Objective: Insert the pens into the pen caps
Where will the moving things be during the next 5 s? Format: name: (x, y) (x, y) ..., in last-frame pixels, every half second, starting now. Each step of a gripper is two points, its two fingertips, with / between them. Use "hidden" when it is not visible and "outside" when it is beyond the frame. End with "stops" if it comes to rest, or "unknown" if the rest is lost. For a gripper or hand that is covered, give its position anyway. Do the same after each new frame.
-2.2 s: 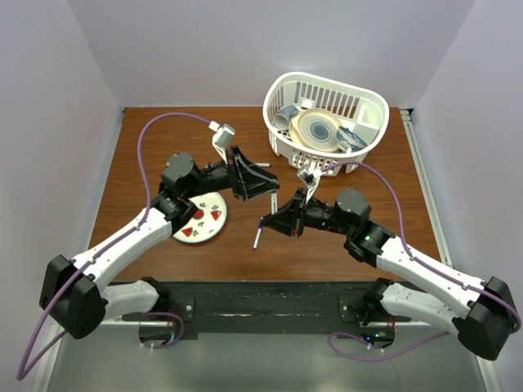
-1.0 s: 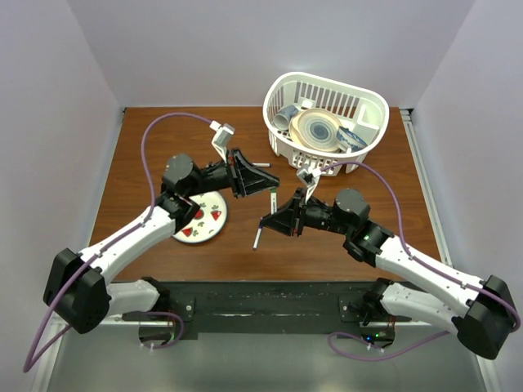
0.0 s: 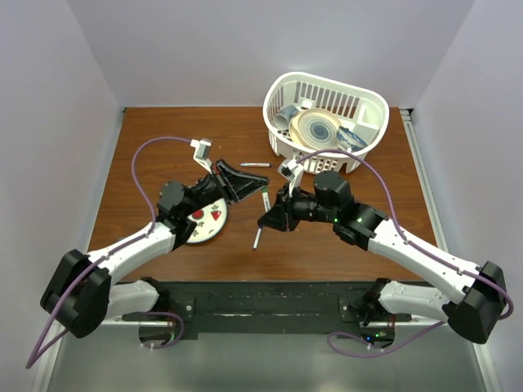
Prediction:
white pen with green cap: (266, 203) (266, 206) (263, 207) (262, 207) (263, 206) (263, 203) (269, 205) (283, 226) (284, 229) stops
robot's left gripper: (269, 185)/(269, 185) (269, 188)/(269, 188) (265, 189)/(265, 189) (265, 192)/(265, 192) (265, 191)/(265, 191) (264, 175)/(264, 176) (267, 176)/(268, 176) (286, 206)/(287, 205) (279, 211)/(287, 209) (239, 174)/(248, 165) (241, 157)/(249, 145)
robot's right gripper: (259, 218)/(261, 216) (259, 219)/(261, 218) (257, 220)/(258, 218) (257, 221)/(258, 219) (258, 220)/(259, 217) (255, 210)/(256, 208) (286, 209)/(301, 192) (297, 212)/(320, 201) stops

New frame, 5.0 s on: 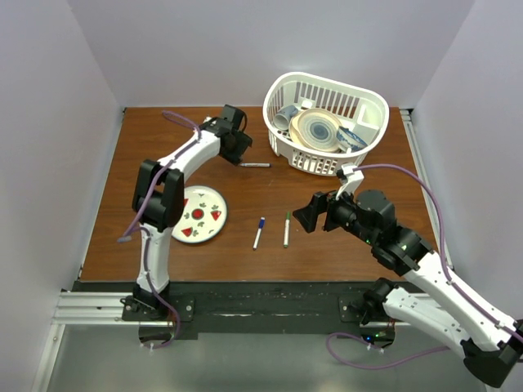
white and lilac pen: (255, 165) (255, 165) (255, 165) (255, 167) (253, 181) (254, 193) (262, 194) (270, 194) (270, 198) stops
robot's left gripper: (241, 159)/(249, 147) (245, 165)/(250, 155) (247, 169)/(250, 162) (245, 170)/(248, 166) (242, 181)/(243, 179) (248, 190)/(249, 188) (266, 179)/(268, 179) (271, 182)/(272, 182) (271, 187)/(271, 187) (255, 177)/(266, 175) (175, 175)/(191, 157)
robot's right gripper: (294, 212)/(317, 203) (294, 211)/(317, 203) (295, 211)/(318, 203) (298, 212)/(321, 204) (301, 212)/(323, 204) (291, 217)/(311, 209) (270, 224)/(282, 218) (269, 213)/(275, 209) (266, 206)/(267, 205) (266, 206)/(266, 206) (272, 209)/(272, 209)

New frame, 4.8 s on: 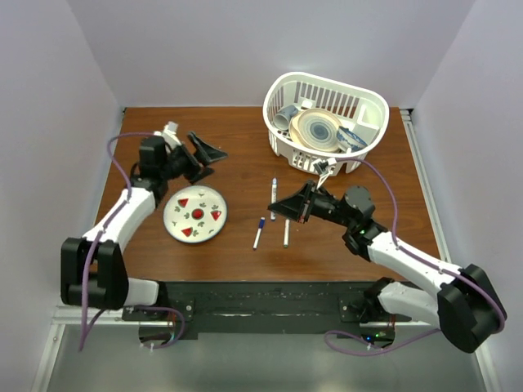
white and lilac pen: (274, 198) (274, 201) (274, 203) (274, 203) (274, 203) (276, 203) (277, 203) (284, 200) (310, 189) (320, 190) (322, 190)
translucent lilac pen cap: hidden hidden hidden (124, 239) hidden hidden hidden hidden hidden hidden (246, 213)
robot's left gripper: (214, 170)/(227, 155) (140, 188)/(155, 168) (129, 253)/(134, 232) (124, 243)/(128, 224) (123, 248)/(125, 236) (125, 247)/(125, 244) (129, 240)/(130, 237) (171, 183)/(174, 181) (226, 177)/(228, 180) (231, 197)/(232, 199) (241, 208)/(241, 211)
robot's right gripper: (269, 206)/(269, 206) (272, 210)/(273, 210) (272, 212)/(272, 211) (271, 211)/(271, 210) (270, 211)/(271, 211) (272, 211)/(272, 210) (272, 211)/(273, 211) (278, 210)/(278, 209) (305, 196)/(305, 195) (313, 195)/(314, 195) (315, 194)/(316, 194)

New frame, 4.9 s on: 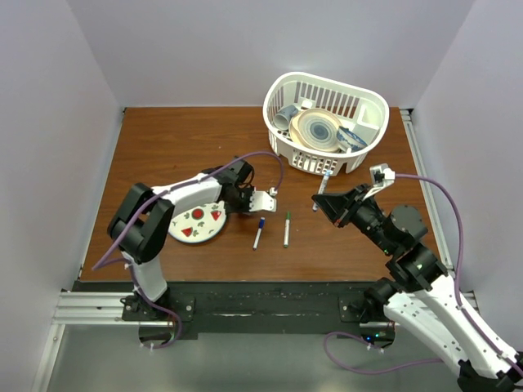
white and lilac pen: (322, 189) (325, 191) (326, 192) (330, 194) (331, 194) (332, 195) (332, 195) (331, 196) (301, 207) (285, 209) (280, 207)
translucent lilac pen cap: (246, 213) (246, 213) (246, 213) (246, 213) (246, 213) (246, 213) (246, 213) (245, 214) (254, 167) (268, 161) (275, 167)
robot's left gripper: (241, 208)/(240, 211) (245, 195)/(243, 210) (228, 113)/(248, 140) (215, 149)/(236, 144) (231, 202)/(240, 192) (239, 214)/(246, 205) (242, 218)/(249, 210) (244, 217)/(245, 217) (255, 174)/(255, 174) (267, 157)/(267, 157) (276, 167)/(276, 167)
robot's right gripper: (314, 194)/(315, 194) (318, 195)/(319, 194) (318, 196)/(319, 196) (322, 198)/(323, 198) (324, 199)/(325, 199) (323, 200)/(324, 200) (325, 200)/(326, 200) (324, 200)/(325, 200) (297, 215)/(297, 214) (279, 217)/(279, 217) (275, 213)/(276, 213)

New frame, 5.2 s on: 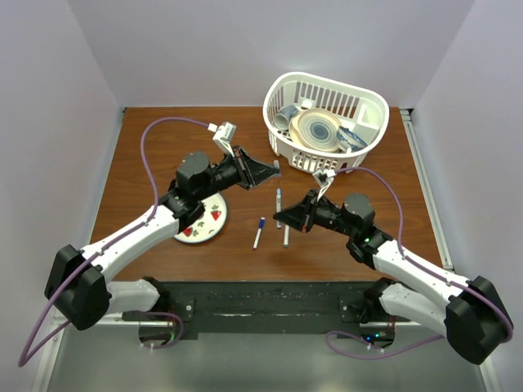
translucent lilac pen cap: (277, 169) (277, 169) (278, 175) (280, 184) (280, 183) (281, 183) (284, 185) (285, 184) (285, 183) (283, 186) (282, 188)
robot's left gripper: (277, 169)/(277, 169) (277, 170)/(277, 170) (279, 173)/(279, 173) (280, 185)/(280, 185) (280, 189)/(284, 191) (283, 190)/(286, 192) (285, 191)/(286, 191) (286, 193)/(287, 193) (285, 187)/(291, 195) (292, 173)/(297, 181) (298, 176)/(301, 181)

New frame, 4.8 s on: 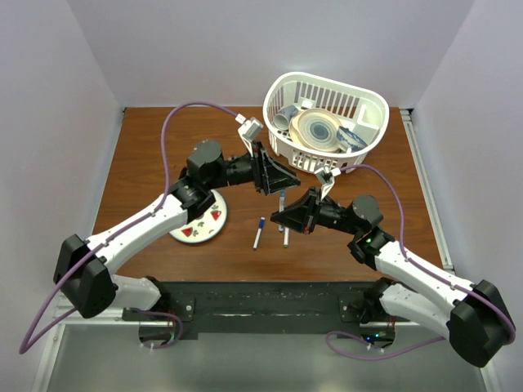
white and lilac pen: (282, 209) (281, 211) (276, 208) (275, 203) (277, 194) (282, 189) (283, 178) (280, 161) stops
translucent lilac pen cap: (283, 187) (281, 189) (275, 186) (272, 182) (271, 174) (272, 170) hidden hidden (291, 131) (290, 132) (288, 135)
robot's left gripper: (295, 174)/(300, 181) (300, 180)/(300, 180) (292, 179)/(292, 179) (286, 168)/(286, 169) (286, 163)/(286, 163) (284, 158)/(285, 159) (291, 147)/(293, 148) (282, 129)/(291, 138) (272, 154)/(279, 168) (284, 160)/(286, 170) (295, 172)/(295, 173)
robot's right gripper: (271, 216)/(271, 215) (271, 218)/(271, 217) (267, 213)/(267, 212) (266, 205)/(266, 204) (269, 199)/(269, 198) (270, 178)/(271, 177) (270, 168)/(271, 167) (272, 152)/(273, 151) stops

